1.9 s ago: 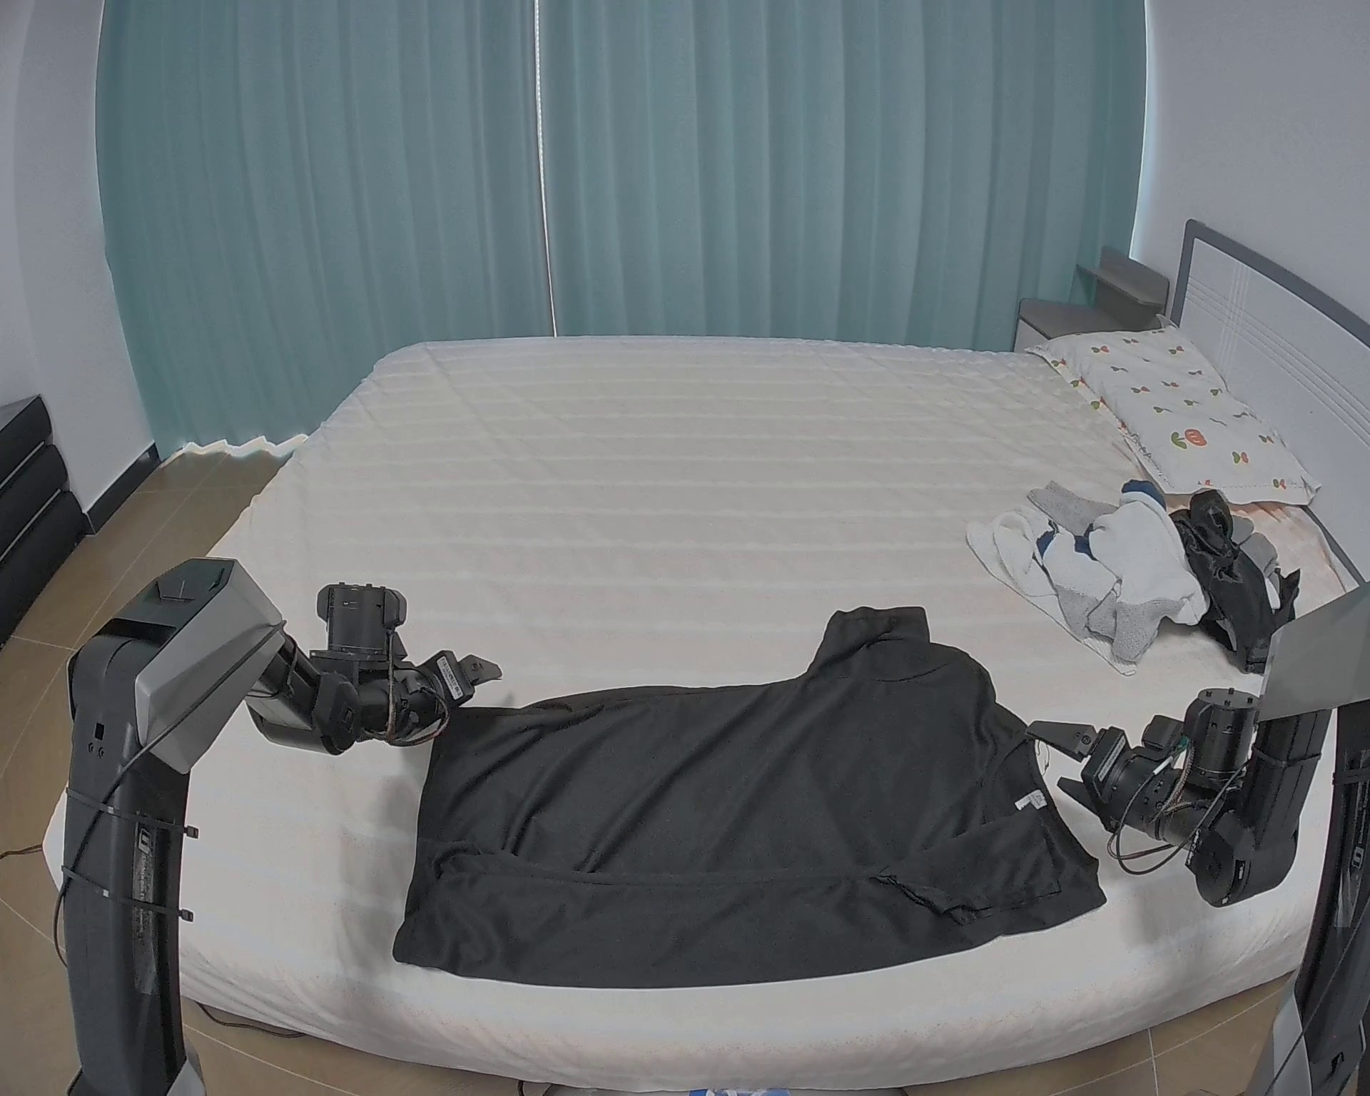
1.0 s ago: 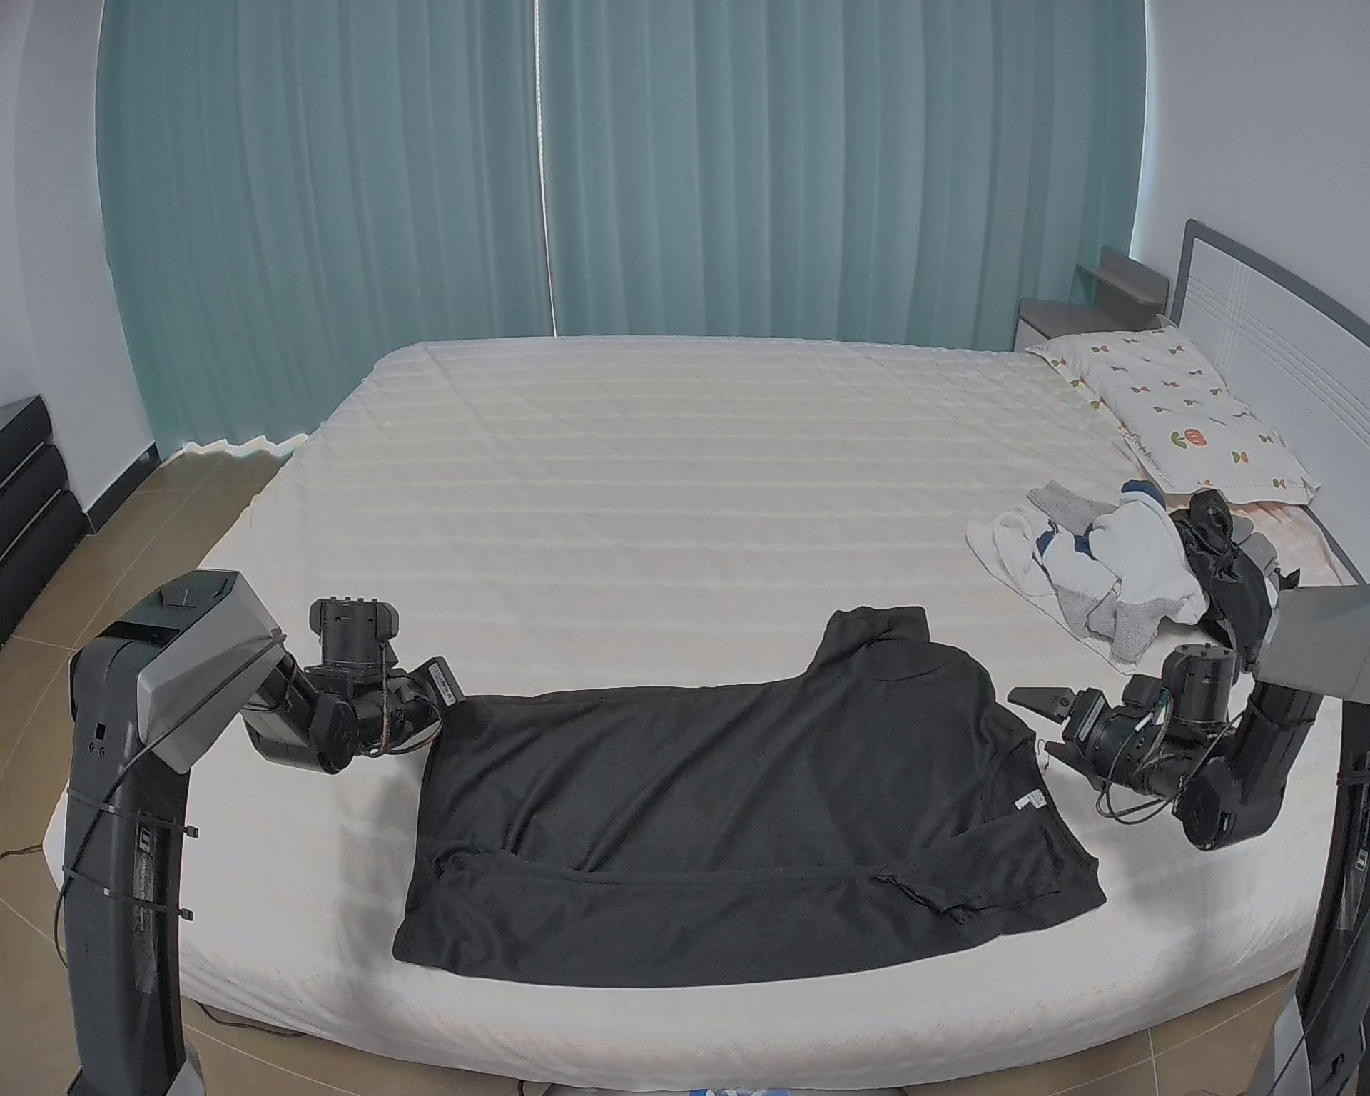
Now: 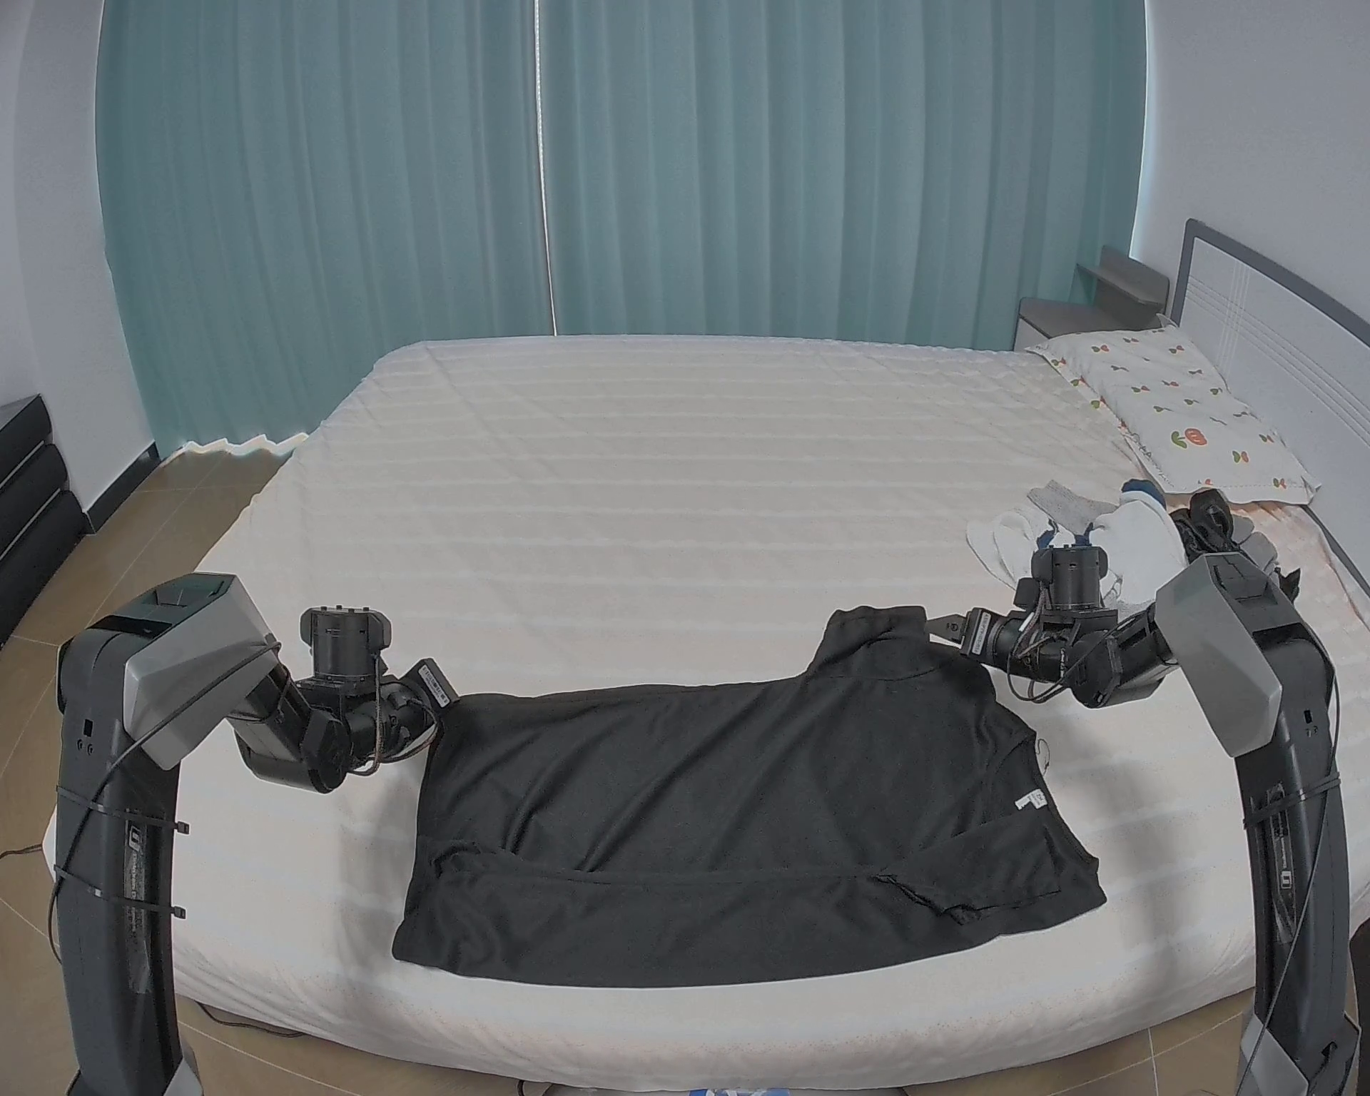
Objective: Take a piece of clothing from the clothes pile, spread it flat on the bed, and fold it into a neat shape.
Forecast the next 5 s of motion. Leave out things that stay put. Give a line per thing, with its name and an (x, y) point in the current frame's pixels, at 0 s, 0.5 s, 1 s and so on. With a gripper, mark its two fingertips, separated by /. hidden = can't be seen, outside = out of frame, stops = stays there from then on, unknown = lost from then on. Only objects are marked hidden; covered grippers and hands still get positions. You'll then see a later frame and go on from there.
robot's left gripper: (448, 698)/(452, 695) (448, 699)/(452, 696) (445, 692)/(449, 689) (441, 666)/(445, 663) (423, 648)/(427, 645) (407, 641)/(411, 637) (393, 636)/(397, 632) (394, 640)/(398, 637) (404, 650)/(408, 646) (414, 674)/(418, 671) (411, 686)/(415, 683)
robot's right gripper: (932, 621)/(993, 643) (929, 632)/(974, 650) (952, 636)/(955, 638) (989, 620)/(992, 622) (998, 600)/(1001, 602) (998, 595)/(1001, 598) (985, 592)/(988, 594) (1001, 603)/(1004, 605) (996, 612)/(999, 614) (985, 638)/(988, 640) (997, 646)/(999, 648)

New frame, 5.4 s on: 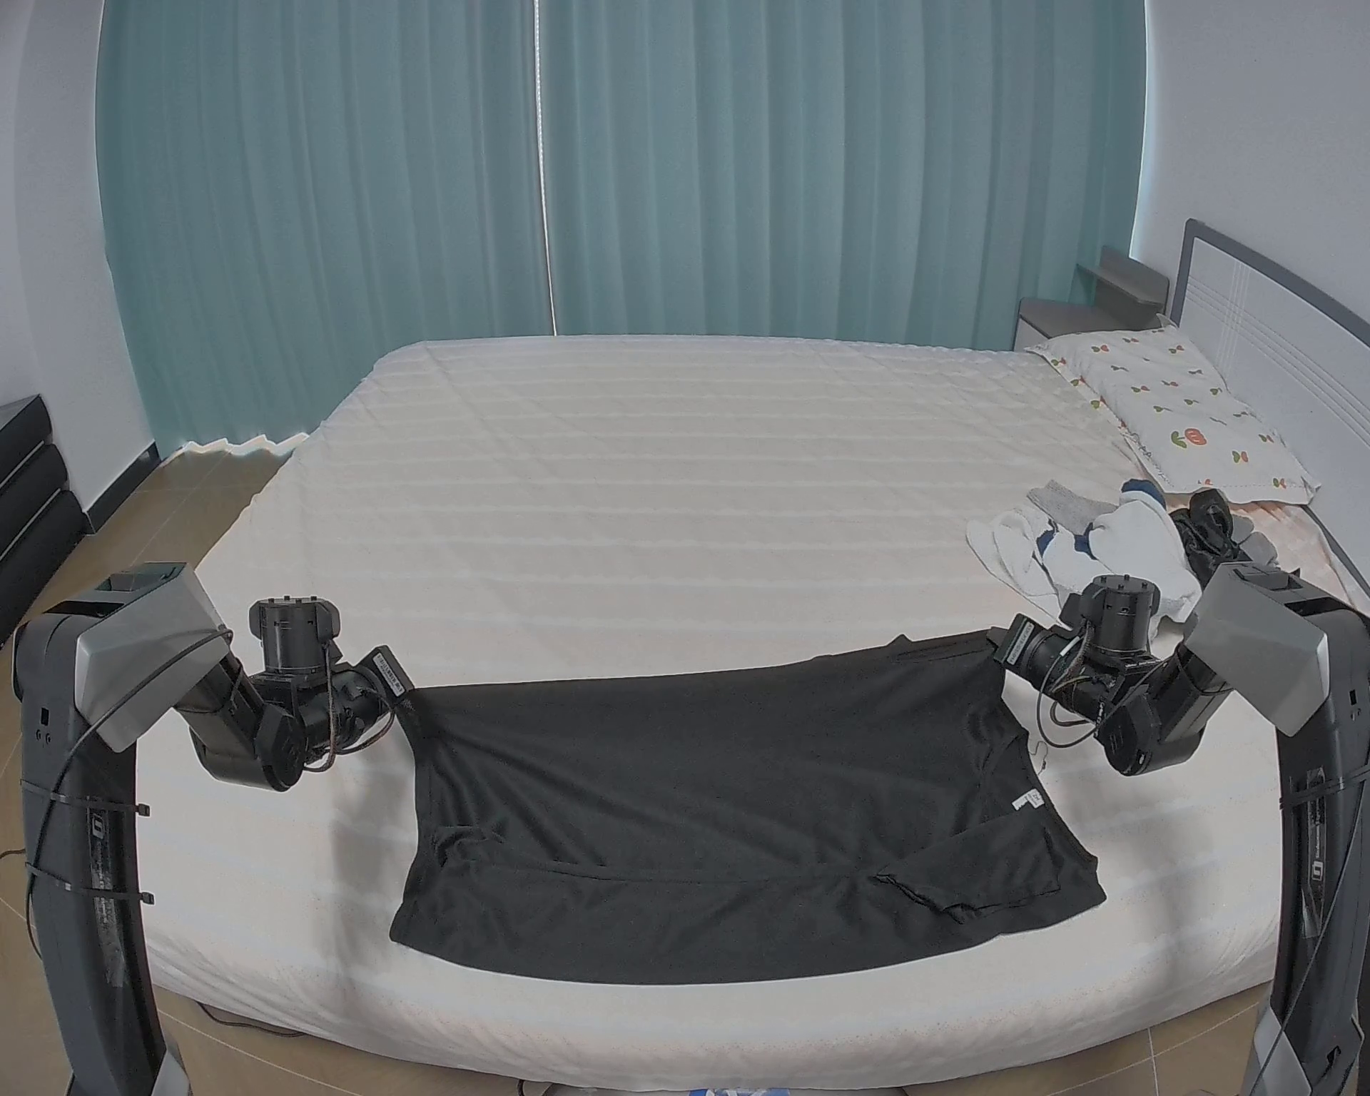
black long-sleeved shirt: (741, 818) (741, 816) (743, 826) (746, 840) (749, 853) stops
robot's left gripper: (402, 683)/(406, 679) (396, 679)/(400, 676) (390, 696)/(395, 693) (387, 729)/(391, 727) (385, 780)/(390, 778) (391, 826)/(396, 825) (361, 841)/(432, 818) (362, 830)/(415, 777) stops
robot's right gripper: (998, 626)/(1001, 628) (994, 627)/(997, 629) (1011, 652)/(1014, 654) (1028, 697)/(1031, 699) (1033, 753)/(1036, 754) (1034, 791)/(1037, 791) (1014, 752)/(1065, 776) (966, 719)/(1019, 744) (934, 740)/(991, 754) (975, 765)/(979, 766) (1002, 771)/(1005, 771)

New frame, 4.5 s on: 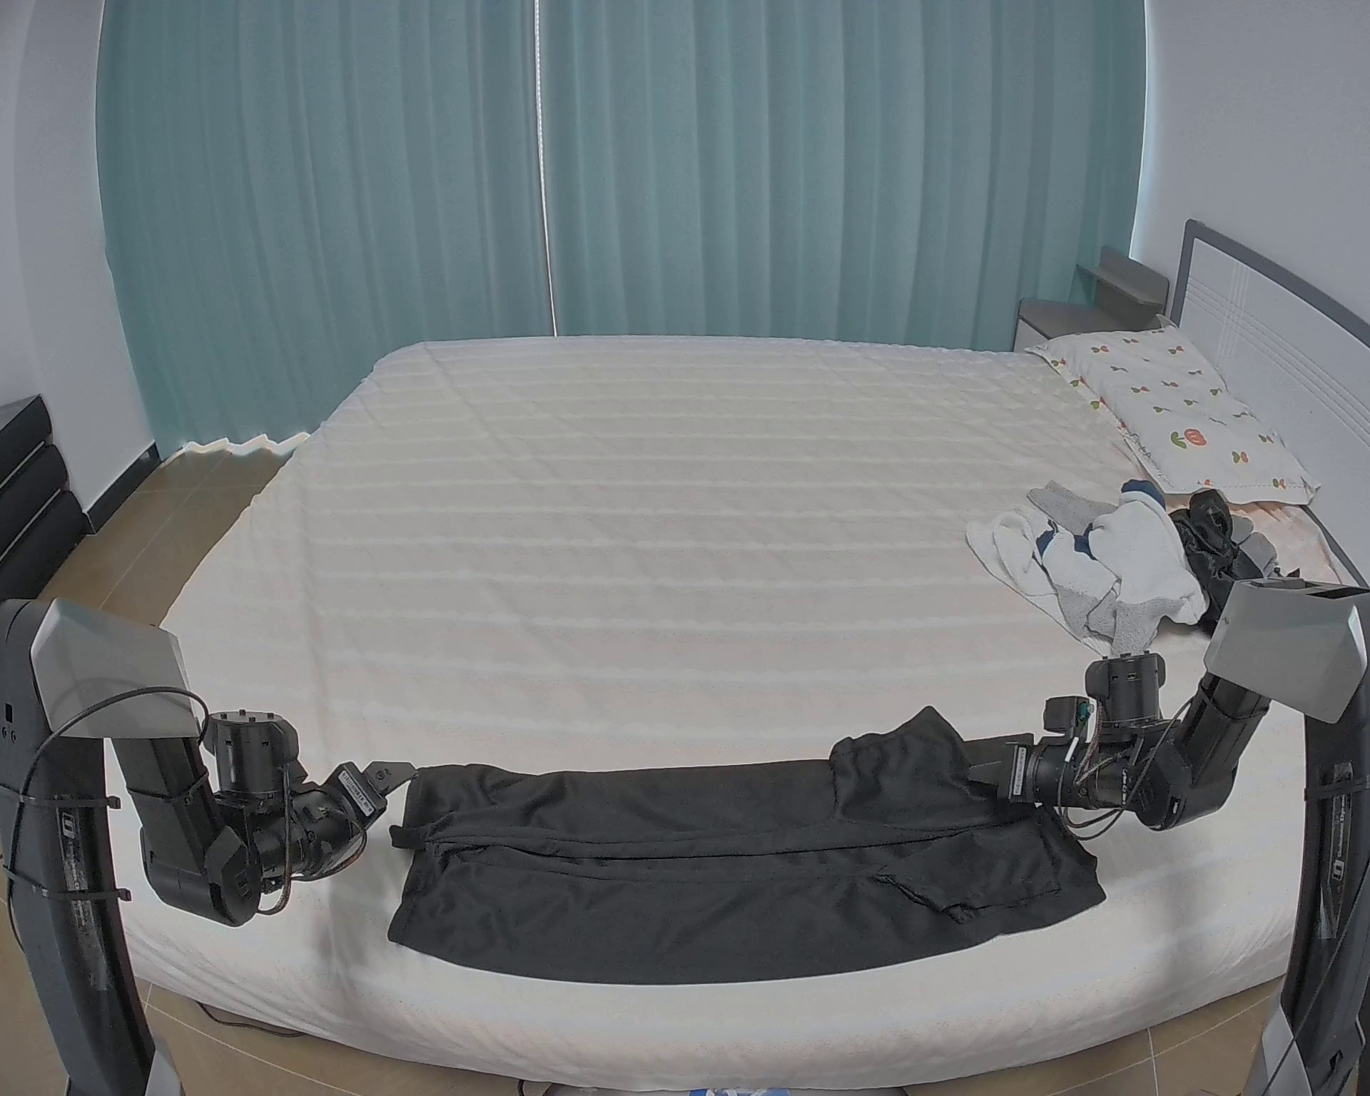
black long-sleeved shirt: (751, 858) (748, 861) (747, 863) (747, 863) (747, 863) (747, 863) (746, 863) (746, 863) (745, 863) (742, 846) (738, 830)
robot's left gripper: (361, 824)/(413, 770) (361, 824)/(413, 770) (361, 824)/(413, 770) (371, 820)/(425, 764) (387, 848)/(445, 789) (395, 850)/(457, 793) (414, 817)/(420, 812) (415, 795)/(419, 792) (414, 786)/(418, 783) (412, 776)/(416, 772) (409, 688)/(413, 685)
robot's right gripper: (975, 765)/(979, 766) (1002, 771)/(1005, 771) (1011, 788)/(1021, 789) (992, 751)/(1048, 787) (975, 759)/(1030, 819) (970, 768)/(1025, 831) (958, 776)/(1011, 845) (946, 761)/(997, 833) (946, 764)/(992, 825) (981, 790)/(984, 794) (994, 680)/(996, 684)

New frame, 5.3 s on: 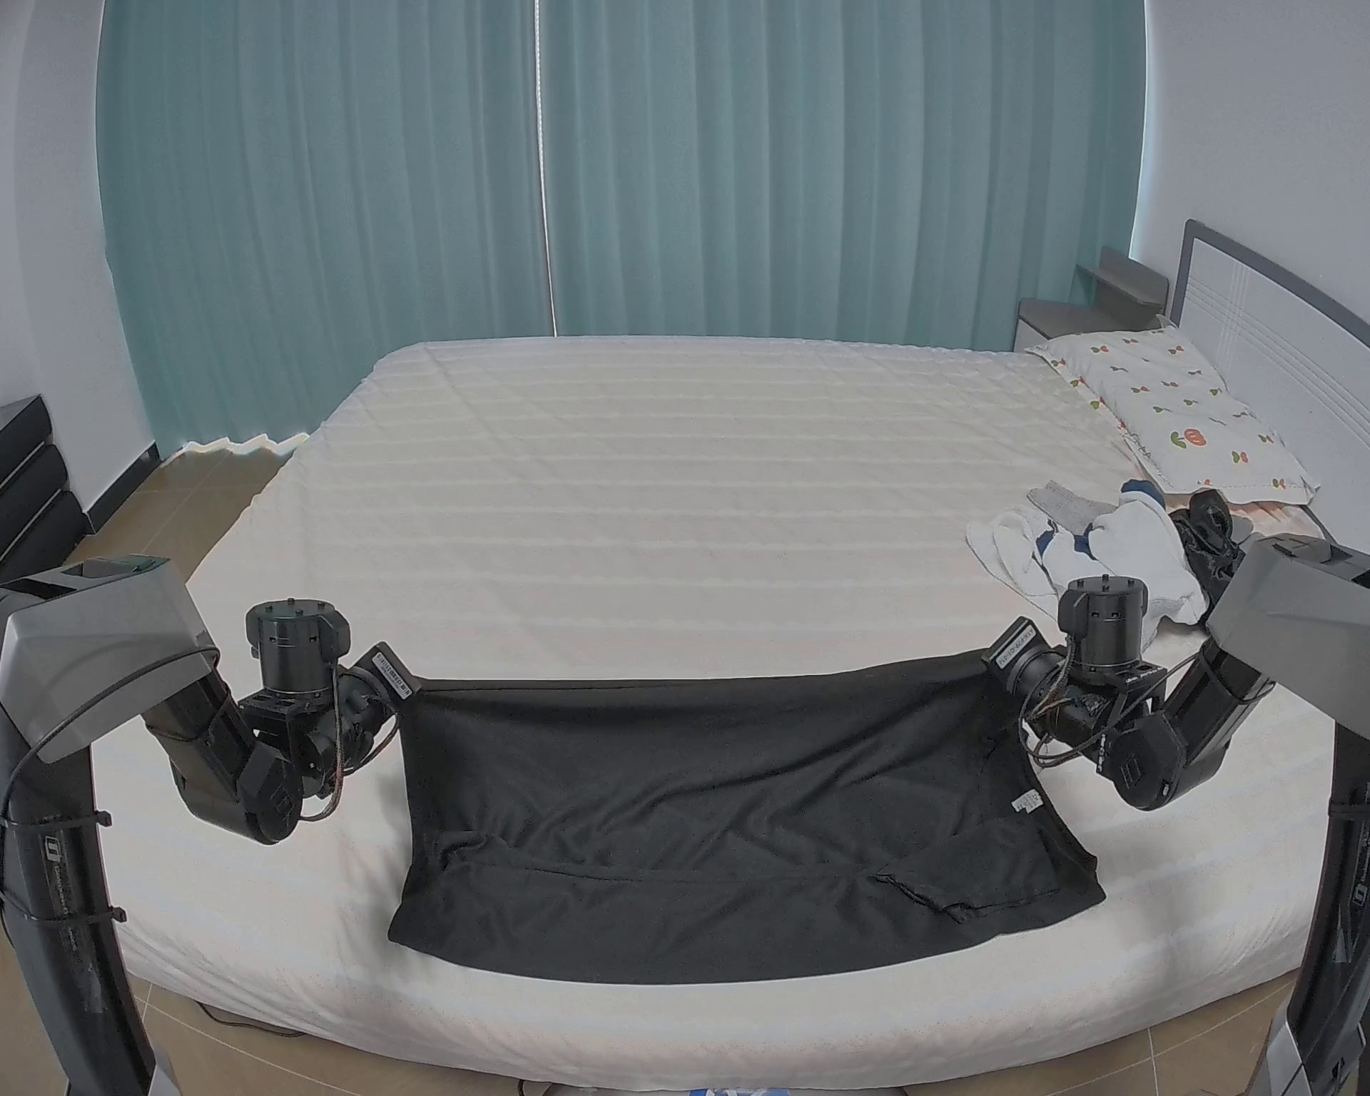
black long-sleeved shirt: (736, 820) (745, 848) (749, 858) stops
robot's left gripper: (392, 676)/(395, 672) (391, 735)/(395, 732) (407, 801)/(411, 799) (406, 835)/(425, 824) (365, 859)/(434, 813) (377, 903)/(448, 870) (383, 923)/(457, 897) (401, 945)/(406, 944) (376, 953)/(396, 948) (323, 882)/(394, 848) (360, 771)/(425, 722)
robot's right gripper: (995, 650)/(997, 653) (1000, 713)/(1003, 716) (1001, 770)/(1004, 773) (981, 790)/(1007, 807) (982, 752)/(1043, 800) (989, 770)/(1034, 831) (985, 779)/(1029, 840) (992, 783)/(1035, 844) (994, 794)/(1038, 854) stops

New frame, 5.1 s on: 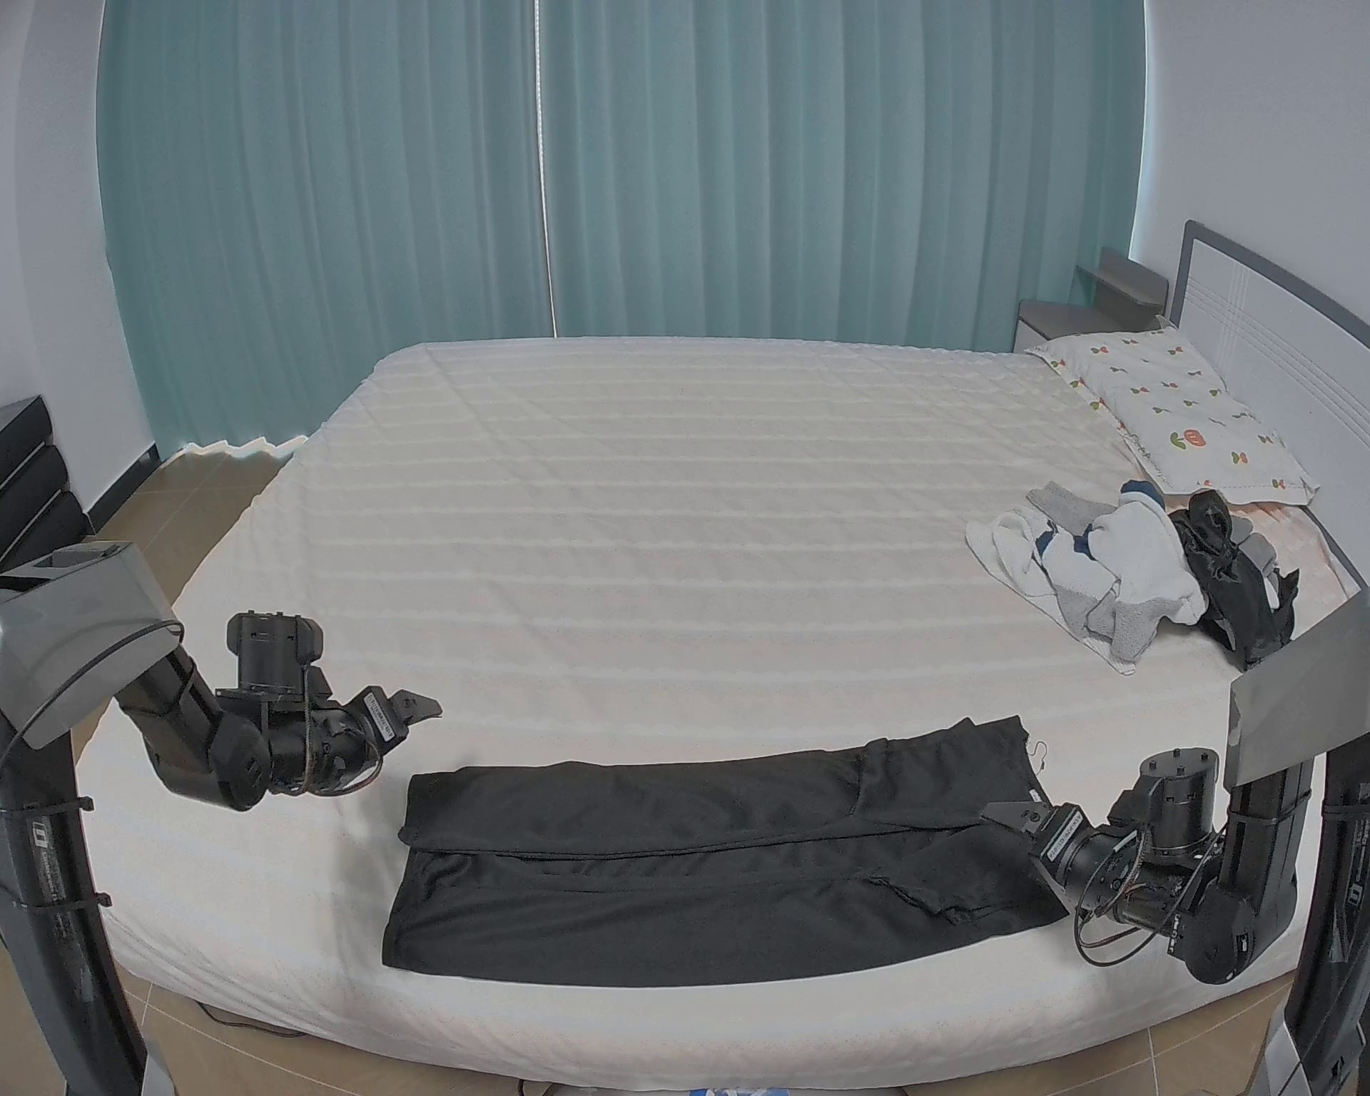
robot's left gripper: (374, 760)/(438, 711) (411, 789)/(478, 749) (411, 792)/(475, 755) (427, 754)/(430, 751) (411, 766)/(433, 749) (395, 772)/(446, 708) stops
robot's right gripper: (990, 806)/(1035, 866) (985, 813)/(1031, 872) (985, 812)/(1030, 870) (985, 812)/(1030, 871) (989, 808)/(1034, 868) (988, 772)/(1043, 816) (957, 718)/(1023, 751) (938, 736)/(1007, 759) (994, 776)/(998, 777) (974, 767)/(1025, 785) (931, 709)/(1005, 731)

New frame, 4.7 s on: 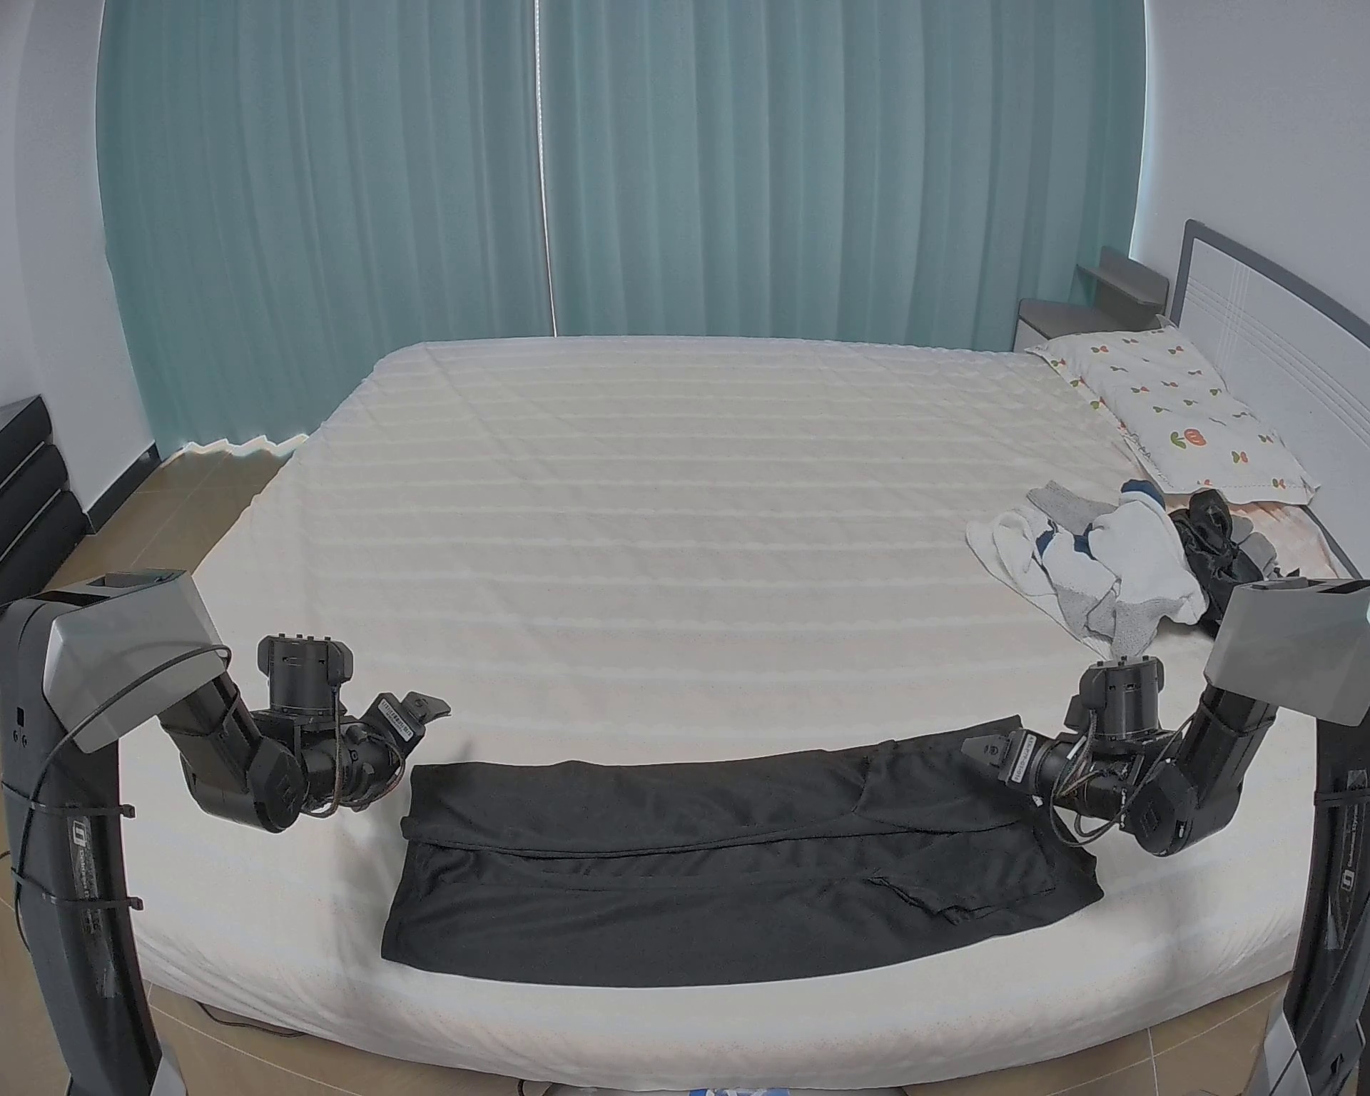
robot's left gripper: (396, 772)/(447, 709) (396, 772)/(447, 709) (396, 772)/(446, 708) (395, 772)/(446, 708) (396, 772)/(447, 709) (396, 772)/(447, 709) (396, 772)/(447, 709) (396, 772)/(447, 709) (396, 772)/(447, 709) (402, 776)/(450, 711) (389, 791)/(447, 738)
robot's right gripper: (970, 741)/(1038, 767) (897, 705)/(976, 721) (840, 730)/(925, 720) (869, 729)/(874, 729) (848, 722)/(875, 720) (888, 677)/(967, 687) (919, 694)/(993, 710) (963, 715)/(967, 716) (976, 708)/(981, 710) (952, 682)/(1017, 718) (989, 697)/(1047, 750)

